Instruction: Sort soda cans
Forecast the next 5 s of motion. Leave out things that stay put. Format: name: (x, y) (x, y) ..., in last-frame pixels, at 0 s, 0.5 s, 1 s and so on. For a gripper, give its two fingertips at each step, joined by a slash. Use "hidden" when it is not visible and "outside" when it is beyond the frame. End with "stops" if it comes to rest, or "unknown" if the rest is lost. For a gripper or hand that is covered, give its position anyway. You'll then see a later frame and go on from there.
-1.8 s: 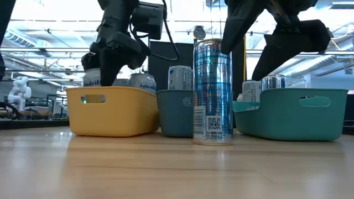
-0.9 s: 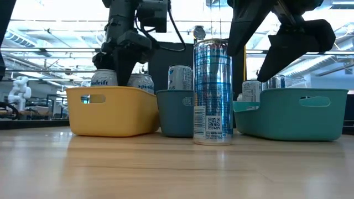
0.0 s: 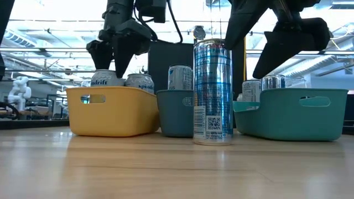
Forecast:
tall blue and silver can: (213, 92) (213, 92) (213, 92) (213, 92) (205, 92) (196, 90) (194, 90) stops
robot's left gripper: (103, 82)/(119, 78) (101, 63)/(118, 56) (89, 43)/(105, 29) (69, 22)/outside (67, 8)/outside (78, 7)/outside (84, 21)/outside (77, 50)/(50, 25) (67, 37)/(39, 1) stops
robot's right gripper: (229, 50)/(255, 76) (228, 50)/(254, 76) (223, 44)/(250, 73) (222, 43)/(249, 73) (186, 20)/(216, 56) outside/(204, 20) outside/(250, 14) outside/(226, 6) (180, 6)/(211, 24) (179, 33)/(215, 46) (173, 44)/(211, 57)

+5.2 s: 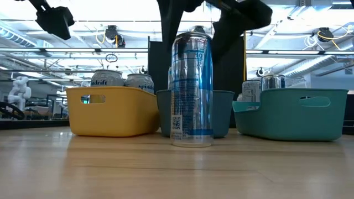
tall blue and silver can: (192, 90) (210, 56) (238, 39) (262, 42) (256, 47) (250, 63) (248, 76) (248, 88) (249, 101) stops
robot's left gripper: (67, 38)/(39, 3) (67, 38)/(39, 3) (72, 38)/(47, 6) (79, 39)/(61, 11) (93, 36)/(83, 10) (100, 32)/(92, 5) stops
robot's right gripper: (171, 52)/(210, 66) (182, 53)/(207, 62) (225, 4)/(247, 13) (259, 22)/(277, 29) (250, 36)/(257, 40) (247, 51)/(250, 57) (246, 56)/(250, 63) (246, 80)/(250, 85) (246, 82)/(250, 86) (240, 58)/(246, 65) (269, 65)/(280, 62)

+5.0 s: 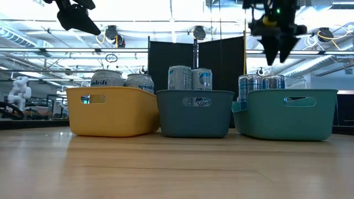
white Celsius can: hidden hidden hidden hidden (261, 84) (240, 49) (221, 21) (199, 45) (181, 86) (178, 94) (178, 94)
robot's right gripper: (269, 65)/(280, 62) (253, 77)/(268, 80) (246, 88)/(260, 89) (243, 91)/(254, 91) (253, 72)/(263, 74) (250, 10)/(257, 23) outside/(229, 13) (194, 17)/(204, 30) (173, 60)/(187, 66) (166, 67)/(183, 74) (166, 66)/(183, 73)

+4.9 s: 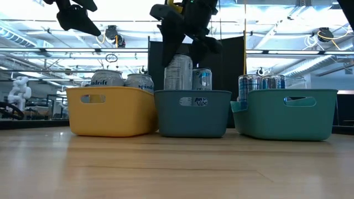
white Spindrift can: (107, 101) (107, 101) (107, 101) (107, 101) (107, 101) (110, 101) (115, 100) stops
white Celsius can: (178, 95) (178, 94) (178, 94) (178, 94) (178, 94) (178, 94) (185, 94) stops
yellow plastic bin: (113, 111) (113, 111) (113, 111) (113, 111) (113, 111) (114, 111) (122, 111) stops
blue-gray plastic bin: (192, 113) (192, 113) (192, 113) (192, 113) (192, 113) (192, 113) (200, 113) stops
robot's left gripper: (101, 34)/(96, 9) (101, 34)/(96, 9) (101, 33)/(96, 7) (86, 58)/(93, 43) (67, 77)/(75, 69) (58, 100)/(64, 102) (66, 104)/(75, 99) (60, 103)/(68, 98) (81, 69)/(89, 48) (102, 66)/(101, 41) (128, 87)/(127, 79)
robot's right gripper: (165, 66)/(183, 73) (167, 48)/(184, 58) (199, 21)/(214, 34) (253, 9)/(268, 19) (295, 35)/(315, 38) (321, 24)/(347, 30) (329, 19)/outside (329, 20)/outside (329, 20)/outside (328, 17)/outside (325, 14)/outside

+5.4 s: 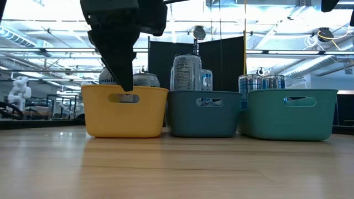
white Spindrift can: (116, 100) (116, 100) (117, 100) (116, 101) (112, 101) (108, 101) stops
yellow plastic bin: (124, 111) (125, 111) (125, 111) (125, 111) (118, 112) (114, 112) stops
white Spindrift can: (144, 102) (144, 102) (144, 102) (142, 103) (138, 103) (136, 103) stops
robot's left gripper: (129, 96)/(129, 92) (131, 95)/(131, 93) (134, 95)/(135, 95) (134, 98)/(134, 98) (122, 99)/(122, 100) (112, 97)/(111, 97) (107, 97)/(107, 97) (109, 97)/(106, 96) (113, 57)/(112, 50) (96, 27)/(92, 15) (81, 29)/(76, 16)
robot's right gripper: (326, 14)/outside (326, 14)/(353, 25) (326, 14)/(353, 25) (326, 14)/(352, 26) (326, 16)/(353, 26) (326, 16)/(353, 26) (326, 15)/(353, 26) (318, 13)/(345, 26) outside/(295, 18) (247, 27)/(246, 36) (233, 53)/(230, 58)

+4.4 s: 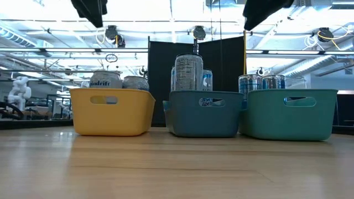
white Celsius can: (189, 94) (189, 94) (189, 94) (189, 94) (184, 93) (181, 93) stops
blue-gray plastic bin: (204, 113) (204, 113) (204, 113) (204, 113) (202, 113) (198, 112) stops
robot's left gripper: (100, 28)/(96, 15) (88, 26)/(84, 14) (55, 24)/(47, 7) (44, 24)/(34, 8) (44, 24)/(34, 8) (44, 24)/(34, 8) (44, 22)/(34, 6) (52, 23)/(43, 9) (79, 41)/(77, 34) (95, 49)/(92, 44) (97, 48)/(95, 43)
robot's right gripper: (245, 18)/(247, 29) (234, 48)/(232, 53) (223, 81)/(221, 82) (218, 100)/(217, 100) (203, 97)/(203, 97) (194, 94)/(194, 94) (193, 94)/(193, 94) (199, 70)/(200, 72) (246, 38)/(247, 41) outside outside/(266, 6)

